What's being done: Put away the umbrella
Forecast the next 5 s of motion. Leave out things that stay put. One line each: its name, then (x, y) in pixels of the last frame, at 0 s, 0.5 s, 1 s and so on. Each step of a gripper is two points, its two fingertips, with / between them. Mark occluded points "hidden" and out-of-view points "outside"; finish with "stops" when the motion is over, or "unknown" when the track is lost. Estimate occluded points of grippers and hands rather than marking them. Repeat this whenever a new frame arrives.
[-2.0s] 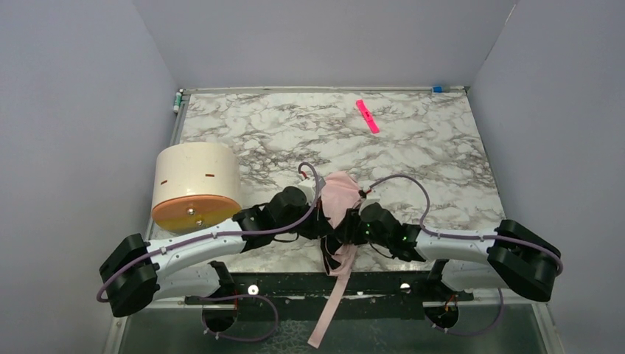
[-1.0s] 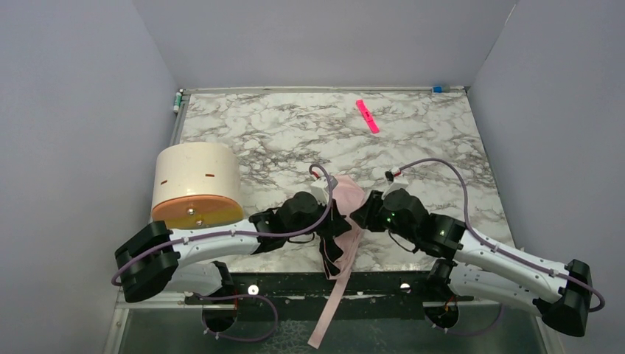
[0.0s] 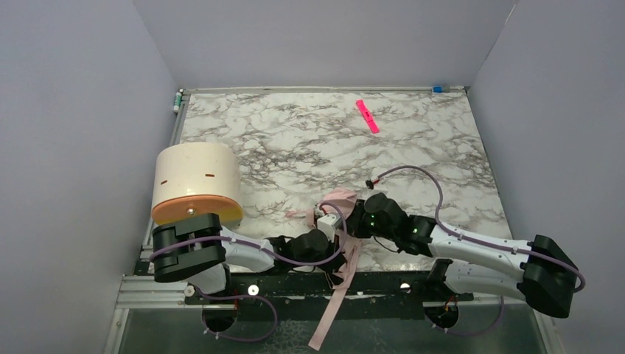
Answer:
robot's left gripper: (347, 261)/(347, 262) (341, 266)/(343, 268) (322, 255)/(323, 256) (301, 199)/(320, 201) (325, 182)/(343, 186) (338, 197)/(349, 200) (348, 190)/(348, 190) (343, 163)/(343, 163) (332, 167)/(351, 170) (343, 189)/(359, 195) (348, 185)/(348, 185)

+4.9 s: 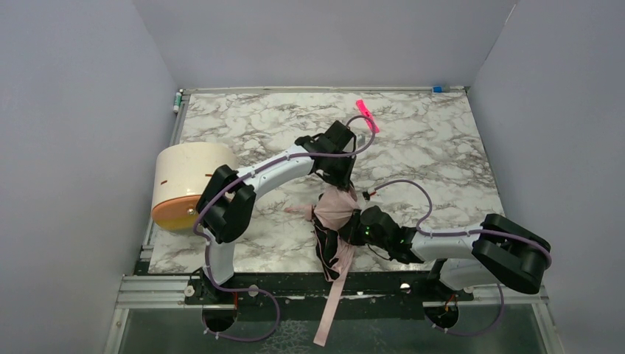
pink and black folding umbrella: (334, 227) (333, 222) (332, 217) (332, 215) (332, 216) (332, 215) (331, 213) (331, 212) (331, 212) (331, 212) (319, 212)
robot's left gripper: (347, 188)/(348, 188) (340, 171)/(340, 171) (331, 155)/(331, 155) (322, 132)/(333, 134) (324, 157)/(340, 163) (329, 161)/(329, 161) (320, 150)/(320, 150) (305, 138)/(315, 139) (317, 147)/(329, 147) (325, 153)/(326, 153) (330, 150)/(330, 150)
robot's right gripper: (338, 232)/(339, 232) (338, 230)/(339, 230) (338, 230)/(339, 230) (338, 230)/(339, 230) (338, 230)/(339, 231) (338, 231)/(339, 231) (337, 230)/(338, 230) (337, 230)/(338, 230) (337, 230)/(338, 230) (337, 230)/(338, 230) (319, 226)/(320, 227)

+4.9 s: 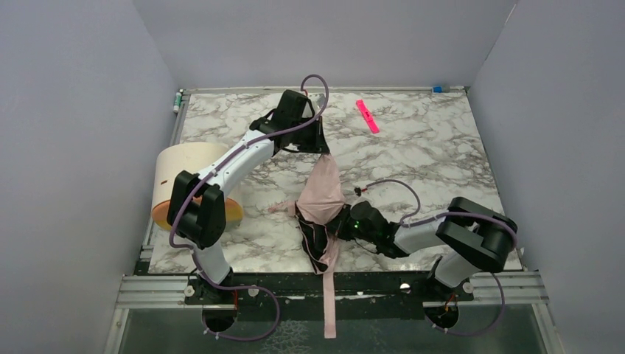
pink and black folding umbrella: (319, 210) (318, 221) (320, 232) (322, 236) (325, 238) (327, 239) (327, 241) (327, 242) (327, 243) (329, 231) (331, 219)
robot's left gripper: (329, 150)/(329, 150) (331, 174)/(331, 174) (328, 234)/(328, 234) (321, 252)/(321, 252) (325, 250)/(325, 250) (327, 250)/(327, 250) (327, 250)/(327, 250) (327, 252)/(327, 252) (326, 254)/(328, 255) (312, 231)/(326, 239) (277, 170)/(301, 177)
robot's right gripper: (323, 228)/(324, 228) (322, 227)/(323, 227) (321, 227)/(322, 227) (325, 229)/(328, 230) (347, 234)/(354, 234) (328, 210)/(344, 196) (324, 221)/(326, 200) (322, 226)/(318, 206) (325, 228)/(322, 212) (328, 219)/(328, 205) (335, 203)/(336, 192)

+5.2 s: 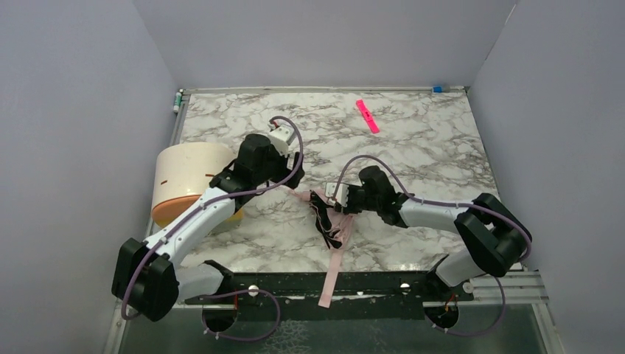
robot's left gripper: (283, 161)/(305, 173) (319, 171)/(328, 190) (323, 192)/(328, 207) (327, 201)/(328, 208) (326, 199)/(327, 207) (320, 193)/(322, 201) stops
robot's right gripper: (338, 203)/(339, 193) (338, 202)/(339, 194) (338, 202)/(339, 195) (338, 205)/(339, 196) (342, 206)/(348, 187) (356, 196)/(371, 190) (351, 185)/(368, 175) (340, 194)/(345, 178) (341, 202)/(343, 186) (345, 208)/(348, 195) (343, 208)/(346, 199)

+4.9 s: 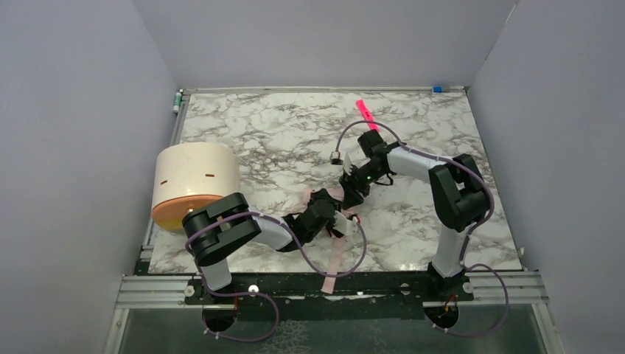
robot's left gripper: (325, 191)/(325, 199) (317, 178)/(324, 196) (281, 148)/(294, 160) (307, 156)/(312, 171) (321, 193)/(320, 208) (320, 202)/(320, 204) stops
robot's right gripper: (344, 207)/(346, 199) (346, 202)/(349, 193) (339, 204)/(342, 193) (336, 207)/(338, 196) (335, 208)/(337, 197) (336, 209)/(338, 199) (338, 212)/(348, 193) (358, 192)/(377, 185) (346, 187)/(361, 178) (342, 204)/(349, 193) (340, 208)/(345, 199)

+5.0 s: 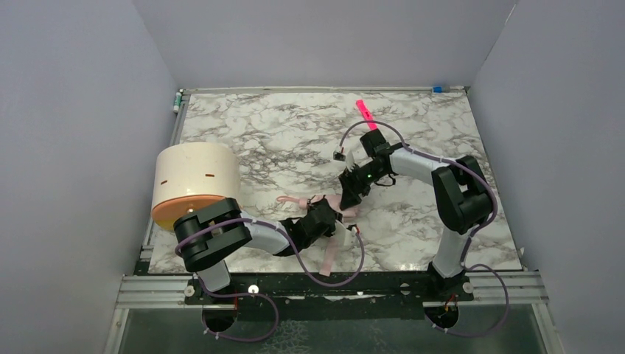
pink and black folding umbrella: (331, 209) (327, 208) (325, 205) (320, 204) stops
robot's left gripper: (324, 203)/(324, 207) (319, 197)/(318, 213) (299, 175)/(306, 187) (292, 157)/(298, 169) (313, 178)/(314, 193) (320, 199)/(318, 212) stops
robot's right gripper: (340, 208)/(345, 200) (341, 205)/(342, 203) (340, 204)/(341, 200) (336, 207)/(337, 203) (333, 209)/(334, 205) (332, 210)/(333, 206) (333, 211)/(334, 207) (335, 219)/(351, 196) (335, 224)/(356, 208) (360, 191)/(386, 188) (339, 195)/(357, 186)

